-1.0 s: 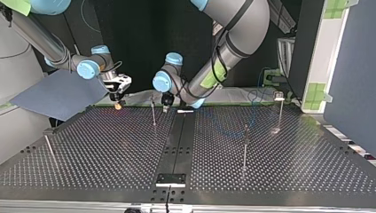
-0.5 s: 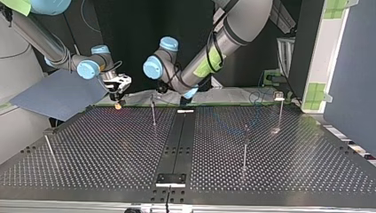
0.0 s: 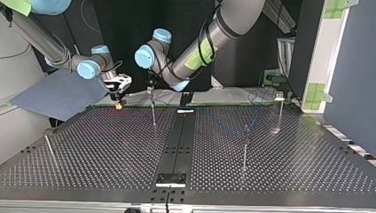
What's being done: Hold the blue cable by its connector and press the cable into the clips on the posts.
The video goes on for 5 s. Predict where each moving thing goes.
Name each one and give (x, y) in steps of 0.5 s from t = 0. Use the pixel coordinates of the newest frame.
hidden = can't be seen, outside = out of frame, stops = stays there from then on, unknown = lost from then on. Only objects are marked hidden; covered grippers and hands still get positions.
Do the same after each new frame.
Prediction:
robot's left gripper: (151, 90) (152, 90) (153, 90) (155, 91) (156, 89) (156, 91) (162, 93) (170, 87) (177, 79) (186, 70) (196, 60)
robot's right gripper: (121, 103) (121, 103) (121, 103) (121, 103) (121, 103) (119, 103) (117, 103) (117, 103) (114, 103) (105, 110) (98, 116)

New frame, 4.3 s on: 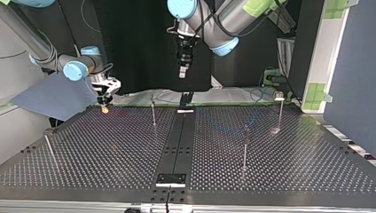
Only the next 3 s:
robot's left gripper: (183, 74) (192, 64) (202, 55) stops
robot's right gripper: (108, 107) (99, 114) stops

